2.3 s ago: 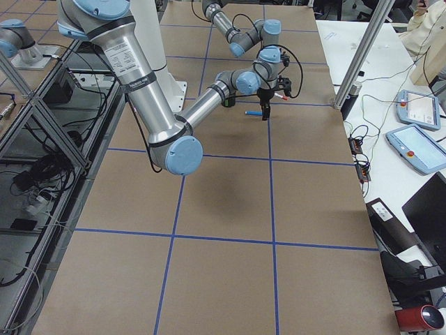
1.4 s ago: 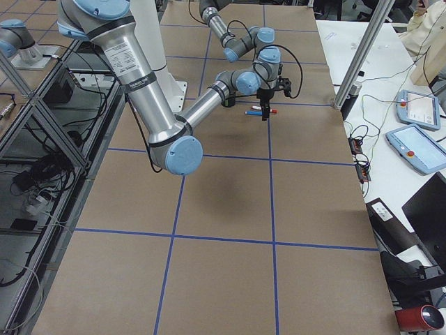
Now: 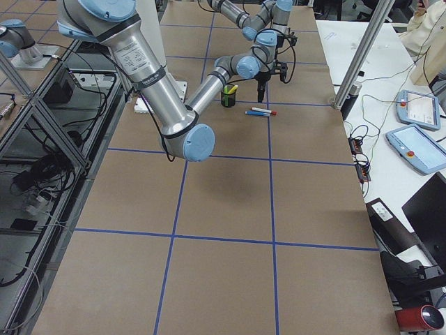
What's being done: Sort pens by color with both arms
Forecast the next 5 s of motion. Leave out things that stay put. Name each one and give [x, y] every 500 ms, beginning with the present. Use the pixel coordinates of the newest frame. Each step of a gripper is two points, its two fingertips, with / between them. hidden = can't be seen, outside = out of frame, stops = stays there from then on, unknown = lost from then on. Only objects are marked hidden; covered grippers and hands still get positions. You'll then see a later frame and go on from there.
robot's left gripper: [270, 72]/[270, 74] [270, 59]/[270, 61] [272, 50]/[273, 52] [274, 42]/[275, 44] [274, 36]/[274, 38] [275, 26]/[274, 30] [275, 23]/[274, 27] stops
robot's right gripper: [261, 89]/[260, 103] [256, 75]/[252, 88] [254, 72]/[245, 84] [250, 75]/[238, 83] [242, 76]/[228, 82] [235, 79]/[220, 82] [232, 82]/[217, 83] [235, 81]/[221, 82] stops

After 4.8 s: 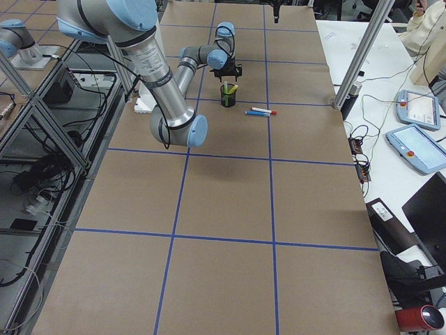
green highlighter pen: [226, 94] [226, 94] [226, 94] [226, 94] [226, 94] [226, 94] [226, 94] [227, 92] [227, 83] [227, 73] [231, 69]
robot's right gripper: [235, 82]/[221, 82] [234, 81]/[221, 82] [231, 84]/[220, 85] [230, 84]/[219, 85] [229, 84]/[220, 85] [228, 85]/[221, 85] [227, 86]/[222, 86] [226, 85]/[223, 85] [226, 79]/[223, 79] [227, 67]/[224, 68] [228, 55]/[224, 56]

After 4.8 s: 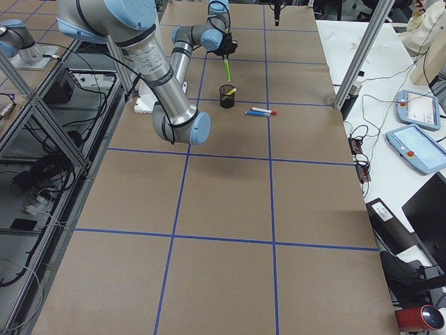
green highlighter pen: [227, 68] [236, 69] [246, 70] [254, 73] [262, 81] [270, 89] [269, 98] [267, 106] stops
robot's left gripper: [277, 23]/[276, 28] [276, 24]/[275, 29] [273, 28]/[273, 32] [266, 33]/[268, 37] [262, 33]/[263, 37] [261, 33]/[263, 37] [261, 33]/[263, 37] [261, 33]/[263, 37] [261, 35]/[263, 38] [258, 43]/[260, 46] [253, 55]/[254, 59]
robot's right gripper: [227, 59]/[224, 60] [230, 54]/[227, 55] [238, 57]/[236, 59] [248, 68]/[247, 70] [258, 76]/[257, 78] [263, 86]/[263, 88] [263, 89]/[263, 91] [264, 86]/[263, 93] [266, 84]/[266, 95] [270, 95]/[269, 107] [275, 106]/[275, 118]

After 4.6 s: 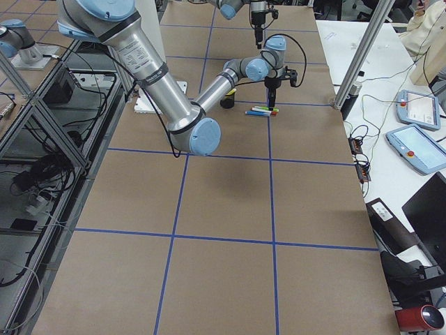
robot's left gripper: [257, 46]/[259, 50] [252, 58]/[252, 62] [242, 68]/[241, 73] [234, 76]/[231, 82] [236, 80]/[234, 87] [239, 82]/[236, 90] [240, 83]/[236, 90] [236, 86]/[232, 93] stops
robot's right gripper: [271, 98]/[271, 110] [276, 108]/[277, 121] [278, 115]/[279, 128] [279, 117]/[280, 130] [284, 120]/[286, 135] [288, 125]/[290, 140] stops

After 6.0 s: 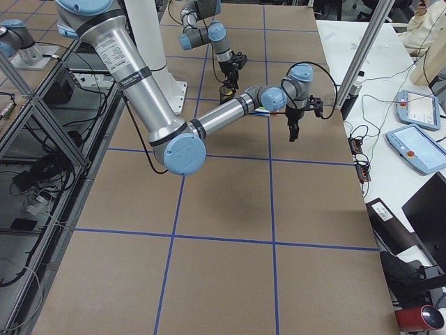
yellow highlighter pen: [229, 94] [229, 94] [229, 94] [230, 86] [234, 79] [250, 73] [259, 78] [269, 82] hidden hidden hidden
robot's left gripper: [237, 90]/[235, 94] [237, 91]/[235, 93] [237, 91]/[235, 92] [236, 87]/[235, 88] [242, 74]/[240, 75] [262, 68]/[262, 69] [279, 71]/[279, 73] [282, 79]/[282, 81] [275, 87]/[275, 89] [269, 95]/[269, 97] [268, 97]/[268, 99]

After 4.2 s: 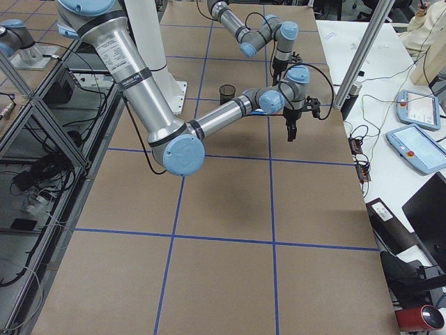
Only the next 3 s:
robot's left gripper: [271, 91]/[271, 93] [267, 97]/[267, 99] [268, 95]/[269, 99] [277, 82]/[278, 89] [284, 52]/[284, 58] [281, 24]/[280, 29] [271, 8]/[268, 12]
robot's right gripper: [288, 126]/[290, 141] [288, 127]/[290, 141] [288, 127]/[290, 141] [288, 126]/[290, 141] [290, 126]/[292, 141] [301, 133]/[305, 149] [305, 150]/[311, 167]

